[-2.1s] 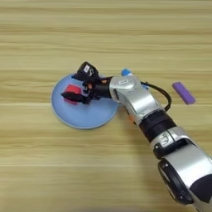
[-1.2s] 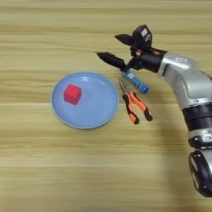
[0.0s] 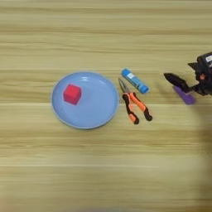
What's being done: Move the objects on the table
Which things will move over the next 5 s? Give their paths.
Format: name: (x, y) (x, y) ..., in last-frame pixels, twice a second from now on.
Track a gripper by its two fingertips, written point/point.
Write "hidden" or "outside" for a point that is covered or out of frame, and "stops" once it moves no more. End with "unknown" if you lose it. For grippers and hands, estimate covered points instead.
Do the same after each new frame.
purple rectangular block: (184, 93) (184, 93) (184, 93) (184, 93) (183, 93) (174, 82) (145, 62) (110, 67) (91, 86) (87, 105) (87, 115)
black robot gripper: (164, 74)/(187, 64) (170, 86)/(194, 79) (176, 96)/(197, 92) (177, 95)/(191, 91) (175, 93)/(185, 90) (167, 83)/(177, 79) (138, 65)/(148, 59) (105, 71)/(112, 63) (86, 91)/(91, 81) (82, 110)/(87, 100) (83, 120)/(87, 109)

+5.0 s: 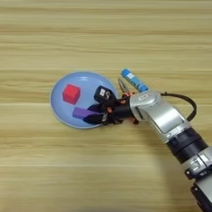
blue glue stick: (135, 81) (135, 81) (135, 81) (135, 81) (134, 81) (134, 81) (135, 80) (136, 79) (137, 79) (135, 68) (120, 60)
black robot gripper: (83, 120)/(87, 109) (77, 114)/(82, 98) (86, 79)/(99, 60) (111, 65)/(130, 49) (128, 68)/(149, 55) (131, 78)/(150, 67) (132, 82)/(149, 72) (133, 83)/(145, 75) (134, 83)/(141, 77) (132, 73)/(140, 66) (117, 66)/(125, 58)

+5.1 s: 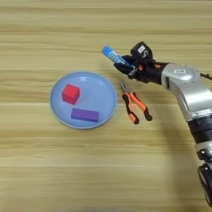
blue glue stick: (117, 58) (95, 76) (90, 85) (93, 87) (95, 90) stops
black robot gripper: (114, 65)/(122, 57) (93, 83)/(100, 74) (89, 91)/(95, 83) (89, 92)/(96, 84) (88, 93)/(96, 84) (94, 78)/(108, 65) (104, 73)/(124, 57) (117, 99)/(136, 83) (124, 111)/(144, 95) (125, 115)/(142, 100) (126, 112)/(141, 99)

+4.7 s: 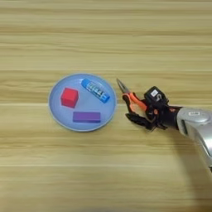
orange and black pliers: (134, 103) (134, 100) (141, 86) (147, 84) (153, 82) stops
black robot gripper: (126, 114)/(141, 101) (126, 110)/(140, 98) (132, 94)/(147, 83) (138, 91)/(153, 82) (143, 88)/(160, 81) (134, 77)/(154, 65) (125, 66)/(147, 50) (101, 73)/(120, 52) (80, 92)/(93, 67) (70, 103)/(82, 79) (65, 108)/(76, 83)

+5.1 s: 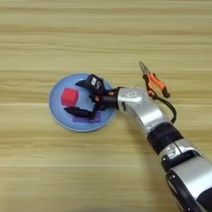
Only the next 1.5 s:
red cube: (70, 98) (70, 98) (68, 93) (80, 65)
black robot gripper: (64, 109)/(75, 84) (67, 105)/(75, 88) (66, 100)/(75, 86) (77, 73)/(89, 59)

